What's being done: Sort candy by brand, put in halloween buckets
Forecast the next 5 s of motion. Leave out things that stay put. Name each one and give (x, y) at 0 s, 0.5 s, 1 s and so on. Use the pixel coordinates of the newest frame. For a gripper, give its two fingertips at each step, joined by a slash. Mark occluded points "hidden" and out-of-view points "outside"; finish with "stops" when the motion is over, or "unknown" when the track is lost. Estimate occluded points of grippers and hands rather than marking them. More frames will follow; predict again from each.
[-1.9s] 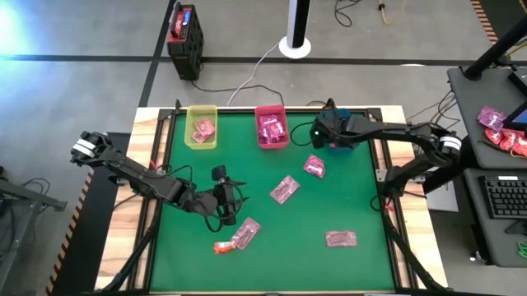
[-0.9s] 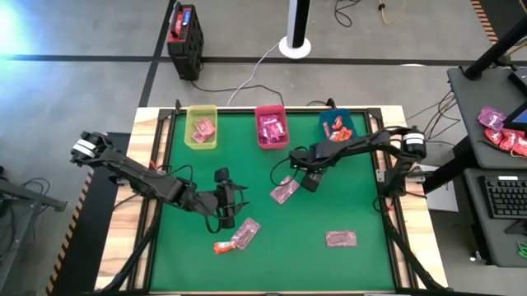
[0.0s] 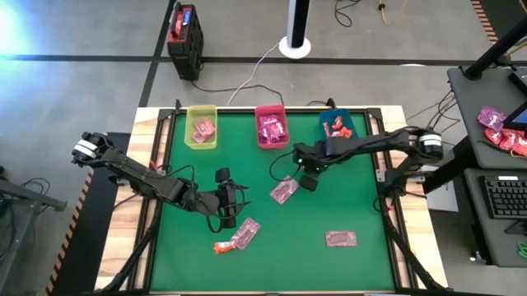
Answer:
pale pink candy packet: (285, 189) (285, 189) (285, 189) (285, 189) (285, 189) hidden hidden hidden (259, 203) (254, 205) (249, 205)
robot's left gripper: (249, 189)/(250, 201) (249, 189)/(251, 201) (248, 189)/(250, 201) (248, 189)/(250, 201) (235, 181)/(238, 193) (231, 170)/(234, 182) (228, 168)/(232, 180) (230, 169)/(233, 181) (231, 173)/(234, 185) (240, 199)/(239, 211) (243, 202)/(243, 208)
robot's right gripper: (308, 170)/(308, 170) (267, 139)/(267, 139) (266, 124)/(267, 123) (264, 124)/(268, 120) (278, 177)/(277, 171) (280, 198)/(278, 190) (284, 200)/(282, 191) (283, 198)/(281, 191) (277, 197)/(277, 197) (251, 207)/(251, 207) (245, 204)/(245, 204)

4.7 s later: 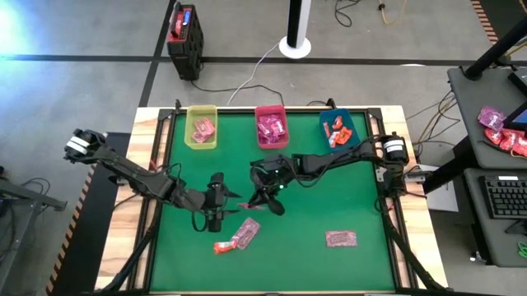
pale pink candy packet: (251, 206) (248, 204) (232, 179) (211, 140) (204, 125) stops
robot's left gripper: (241, 198)/(241, 210) (243, 205)/(243, 206) (236, 183)/(236, 183) (204, 131)/(204, 131) (194, 126)/(195, 126) (191, 120)/(191, 121) (195, 122)/(197, 122) (193, 121)/(200, 125) (207, 128)/(215, 134) (229, 161)/(233, 171) (235, 179)/(237, 191)
robot's right gripper: (249, 206)/(249, 206) (246, 203)/(245, 202) (253, 185)/(252, 179) (258, 176)/(258, 168) (260, 177)/(260, 169) (260, 177)/(261, 169) (261, 165)/(263, 157) (265, 166)/(267, 158) (282, 188)/(284, 180) (318, 225)/(319, 216) (343, 241)/(342, 232)

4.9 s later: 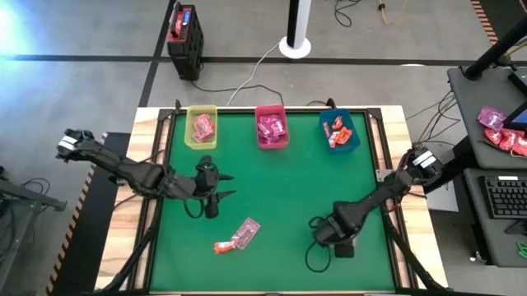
pale pink candy packet: (341, 238) (341, 238) (288, 215) (260, 193) (250, 188) (230, 163) (212, 135) (205, 122) (206, 124) stops
robot's left gripper: (234, 179)/(236, 190) (239, 183)/(241, 194) (251, 189)/(252, 201) (252, 187)/(254, 198) (252, 187)/(253, 192) (247, 179)/(247, 179) (202, 130)/(202, 130) (195, 120)/(195, 120) (192, 118)/(197, 121) (218, 144)/(223, 149) (223, 213)/(222, 221)
robot's right gripper: (342, 240)/(342, 230) (341, 238)/(341, 235) (284, 212)/(285, 211) (257, 192)/(257, 191) (253, 191)/(253, 190) (256, 186)/(258, 176) (261, 179)/(265, 167) (262, 179)/(266, 168) (263, 179)/(267, 168) (262, 201)/(262, 189) (267, 207)/(266, 196)

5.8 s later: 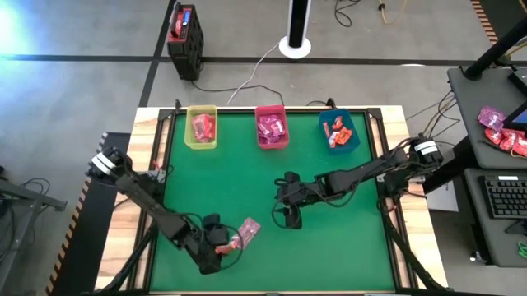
orange wrapped candy: (224, 247) (224, 247) hidden (238, 234) (239, 226) (246, 226) (251, 225) (251, 224) (254, 207) hidden hidden
robot's left gripper: (227, 240)/(228, 255) (228, 241)/(230, 254) (228, 243)/(228, 246) (236, 221)/(237, 223) (239, 227)/(239, 229) (247, 227)/(247, 230) (254, 225)/(254, 227) (254, 222)/(254, 227) (252, 213)/(253, 229) (239, 188)/(246, 202) (241, 202)/(245, 216)
robot's right gripper: (275, 210)/(275, 199) (276, 216)/(276, 205) (275, 217)/(274, 206) (265, 224)/(262, 212) (259, 234)/(255, 219) (250, 230)/(247, 215) (250, 234)/(246, 220) (249, 229)/(247, 224) (247, 214)/(247, 211) (277, 154)/(278, 151) (325, 118)/(327, 117)

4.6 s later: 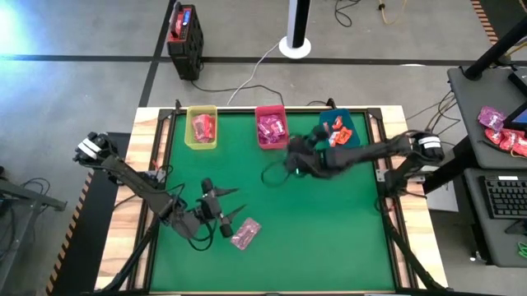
pale pink candy packet: (245, 234) (245, 234) (245, 234) (245, 234) (248, 234) (249, 231) (229, 175) (203, 123) (201, 126) (199, 128) (198, 129)
robot's left gripper: (239, 189)/(246, 203) (240, 205)/(244, 219) (237, 216)/(240, 229) (239, 221)/(243, 233) (246, 226)/(250, 239) (249, 232)/(249, 233) (230, 181)/(230, 181) (199, 125)/(199, 125) (196, 117)/(199, 120) (221, 147)/(224, 153) (199, 149)/(201, 155)
robot's right gripper: (294, 138)/(295, 136) (326, 117)/(328, 116) (325, 119)/(328, 117) (321, 120)/(331, 116) (312, 127)/(324, 121) (309, 132)/(320, 126) (307, 136)/(318, 130) (302, 141)/(312, 134) (301, 142)/(312, 135) (289, 162)/(296, 151) (310, 158)/(315, 146)

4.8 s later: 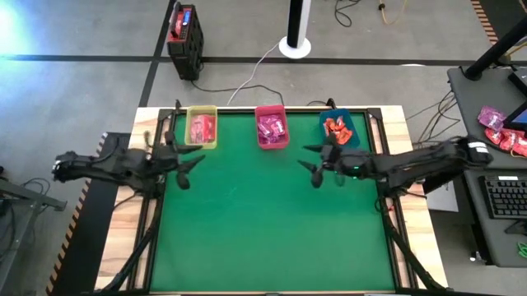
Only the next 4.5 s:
robot's left gripper: (205, 148)/(207, 156) (199, 157)/(200, 164) (204, 166)/(204, 173) (206, 159)/(208, 165) stops
robot's right gripper: (296, 159)/(302, 147) (325, 163)/(328, 151) (341, 175)/(340, 164) (347, 173)/(346, 164) stops

